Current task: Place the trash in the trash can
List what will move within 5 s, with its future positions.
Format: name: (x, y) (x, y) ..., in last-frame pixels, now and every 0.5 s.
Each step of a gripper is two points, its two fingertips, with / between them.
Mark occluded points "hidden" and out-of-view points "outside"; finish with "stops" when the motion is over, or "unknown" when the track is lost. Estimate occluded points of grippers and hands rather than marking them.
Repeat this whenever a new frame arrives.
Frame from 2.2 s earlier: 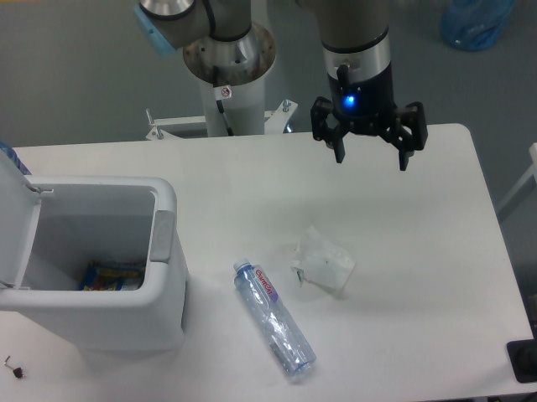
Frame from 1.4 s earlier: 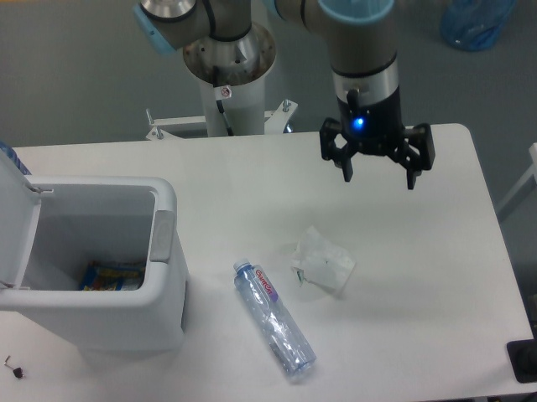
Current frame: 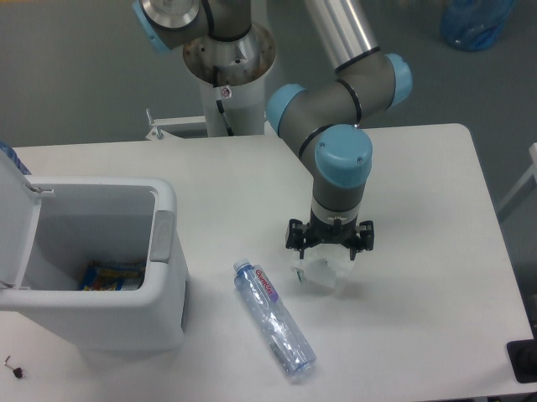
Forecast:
crumpled white plastic wrapper: (323, 262) (323, 262) (331, 267) (356, 277) (371, 281) (298, 262) (166, 230) (97, 231) (119, 266) (131, 267) (131, 267)
gripper: (351, 257)/(304, 256) (347, 261)/(304, 262) (331, 266)/(319, 267) (331, 267)/(331, 267) (359, 274)/(359, 274) (281, 246)/(280, 246) (133, 214)/(130, 214) (63, 212)/(56, 209) (95, 221)/(30, 199) (241, 236)/(176, 227) (362, 260)/(308, 269)

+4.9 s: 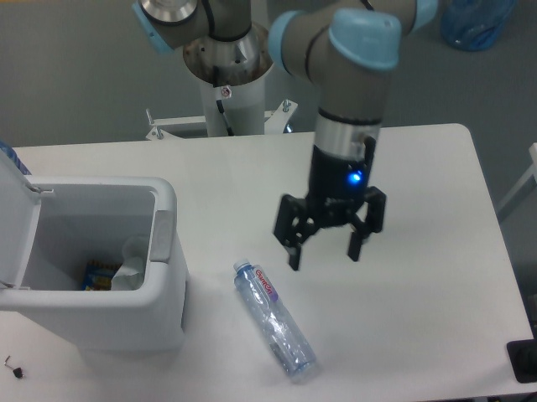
clear plastic water bottle: (274, 320) (274, 320) (274, 320) (274, 320) (274, 320) (274, 320) (276, 319) (281, 317) (283, 317) (286, 317) (295, 316)
gripper: (356, 257)/(302, 265) (371, 282)/(319, 294) (328, 326)/(279, 335) (312, 340)/(265, 348) (320, 346)/(275, 358) (316, 351)/(271, 362) (315, 353)/(271, 364) (314, 353)/(282, 362) (313, 354)/(284, 362) (315, 355)/(286, 362) (332, 359)/(294, 368)

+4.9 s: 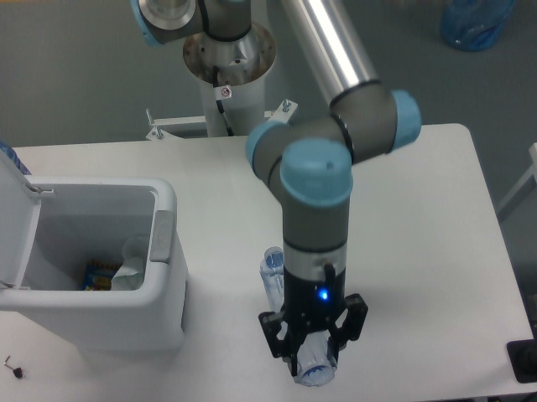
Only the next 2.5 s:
clear plastic water bottle: (295, 317) (278, 299) (190, 270) (76, 258) (57, 258) (107, 272)
gripper: (331, 361)/(295, 370) (324, 337)/(276, 341) (231, 278)/(172, 274) (81, 286)/(21, 273) (43, 293)/outside (167, 277)/(80, 265)

